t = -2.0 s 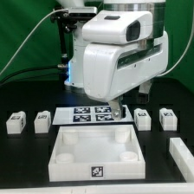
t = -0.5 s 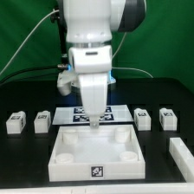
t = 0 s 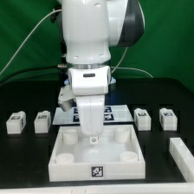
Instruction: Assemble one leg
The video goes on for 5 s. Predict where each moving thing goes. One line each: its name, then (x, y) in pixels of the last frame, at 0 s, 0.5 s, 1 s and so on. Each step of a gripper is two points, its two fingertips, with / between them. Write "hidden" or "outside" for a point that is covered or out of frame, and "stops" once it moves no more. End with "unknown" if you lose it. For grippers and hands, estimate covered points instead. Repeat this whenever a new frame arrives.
white square tabletop: (97, 152) (98, 156) (98, 156) (114, 161) (136, 165) stops
gripper: (94, 142)/(93, 128) (93, 136)/(93, 134) (93, 135)/(93, 134) (103, 139)/(102, 138) (126, 144)/(126, 143) (126, 144)/(126, 143) (127, 151)/(124, 137) (126, 152)/(124, 137) (133, 130)/(135, 118) (159, 116)/(165, 106) (156, 117)/(176, 109)

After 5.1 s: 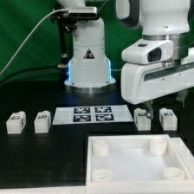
white table leg with marker tags: (168, 119) (168, 119) (168, 119) (168, 119) (168, 119) (169, 119) (170, 119) (171, 119) (166, 99) (163, 84) (160, 80)
gripper: (155, 117)/(177, 109) (160, 115)/(188, 110) (162, 112)/(190, 109) (160, 113)/(187, 110) (157, 117)/(183, 116) (160, 118)/(179, 117) (164, 118)/(175, 117) (164, 118)/(176, 117) (152, 87)/(165, 85) (153, 90)/(167, 88) (147, 71)/(165, 70)

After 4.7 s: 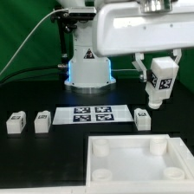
white table leg with marker tags: (162, 81) (159, 79) (166, 103) (174, 130) (177, 143) (177, 151) (175, 151) stops
gripper: (151, 81)/(167, 79) (146, 75)/(164, 74) (152, 96)/(170, 94) (167, 131)/(184, 128) (168, 141)/(185, 138) (166, 151)/(183, 148) (165, 153)/(182, 150) (155, 155)/(192, 148) (154, 155)/(192, 148) (157, 140)/outside (158, 148)/outside

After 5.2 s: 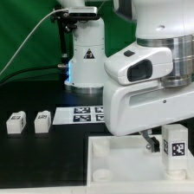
gripper: (158, 150)/outside (168, 147)/(186, 142) (165, 148)/(185, 149) (163, 145)/(176, 152) (158, 142)/(192, 152) (158, 144)/outside (157, 153)/outside (167, 149)/(188, 147) (163, 147)/(181, 152) (172, 142)/(177, 151) (168, 138)/(187, 157)

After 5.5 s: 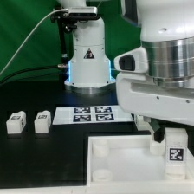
gripper: (163, 141)/outside (162, 148)/outside (171, 147)/(191, 150) (174, 148)/(182, 156) (171, 146)/(188, 159) (162, 148)/outside (161, 151)/outside (167, 150)/(187, 152) (173, 148)/(182, 156) (172, 146)/(186, 159) (160, 149)/outside

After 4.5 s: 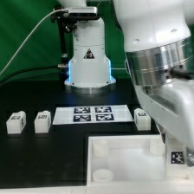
gripper: (172, 146)/(186, 159) (160, 149)/outside (160, 149)/outside (166, 148)/(186, 150) (171, 144)/(177, 153) (175, 143)/(172, 153) (176, 139)/(171, 159) (177, 124)/(178, 143) (167, 127)/(178, 146) (155, 132)/(192, 144) (157, 144)/outside

